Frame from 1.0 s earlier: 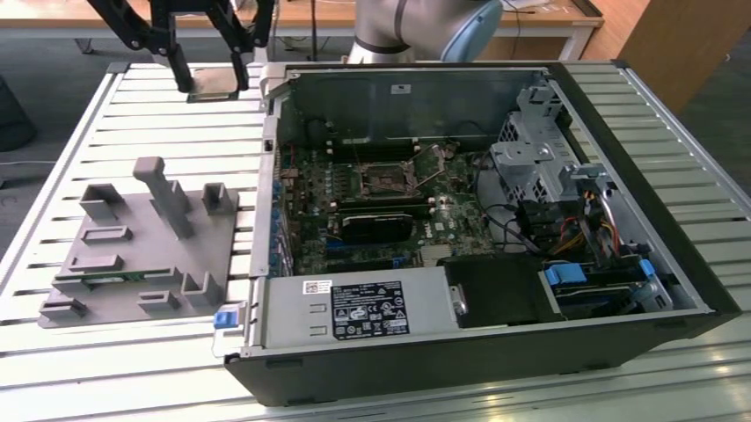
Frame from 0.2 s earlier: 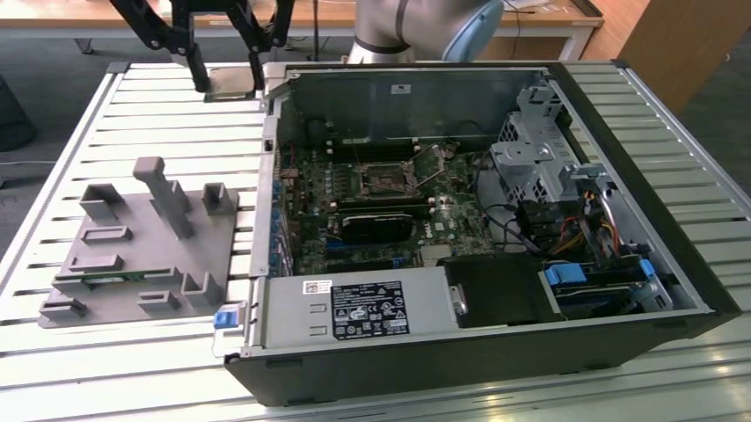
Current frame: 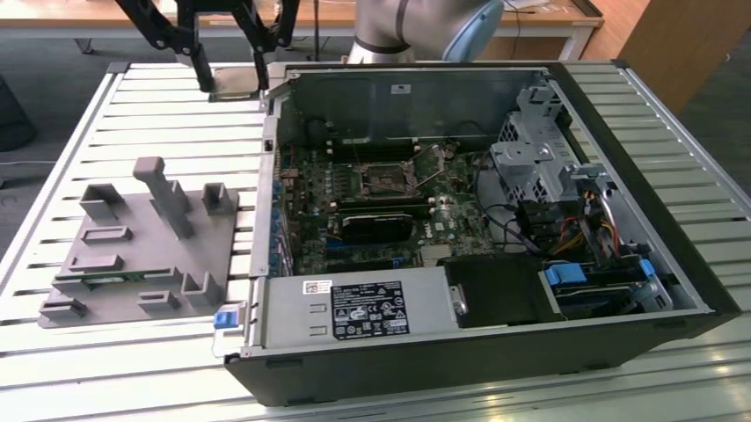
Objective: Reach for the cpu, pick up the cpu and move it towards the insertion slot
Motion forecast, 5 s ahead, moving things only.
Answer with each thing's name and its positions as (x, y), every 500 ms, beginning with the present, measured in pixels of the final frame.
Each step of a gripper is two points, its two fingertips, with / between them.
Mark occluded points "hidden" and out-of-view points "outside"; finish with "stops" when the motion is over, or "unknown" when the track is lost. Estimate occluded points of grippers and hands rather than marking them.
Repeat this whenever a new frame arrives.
silver square CPU: (233, 83) (245, 82) (257, 82) (268, 81) (279, 79) (290, 78) (300, 77) (310, 77) (319, 76) (327, 75) (336, 73)
gripper: (266, 79)/(217, 81) (277, 78)/(229, 80) (288, 78)/(240, 79) (298, 77)/(250, 78) (309, 76)/(262, 77) (320, 74)/(273, 75) (329, 72)/(283, 74) (339, 71)/(293, 73) (347, 71)/(301, 72) (354, 70)/(309, 71) (362, 69)/(318, 70)

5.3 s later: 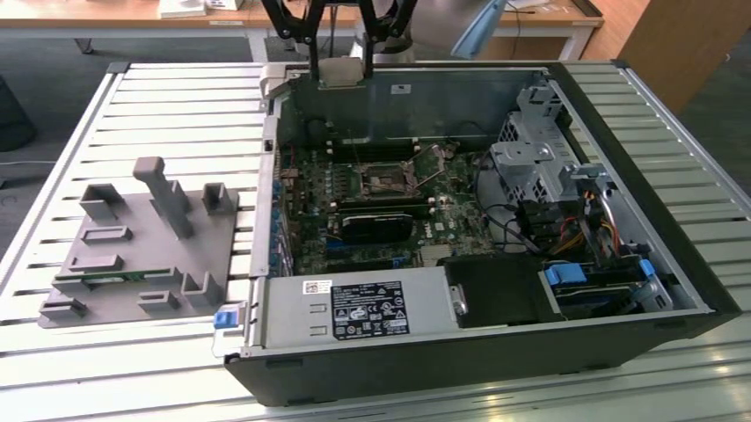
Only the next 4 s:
silver square CPU: (340, 73) (349, 71) (359, 69) (370, 67) (374, 62) (378, 56) (385, 52) (391, 47) (392, 44)
gripper: (367, 68)/(323, 70) (376, 67)/(332, 68) (384, 65)/(340, 66) (392, 63)/(349, 64) (398, 59)/(356, 60) (401, 52)/(360, 53) (408, 48)/(367, 49) (413, 44)/(374, 44) (413, 40)/(374, 41)

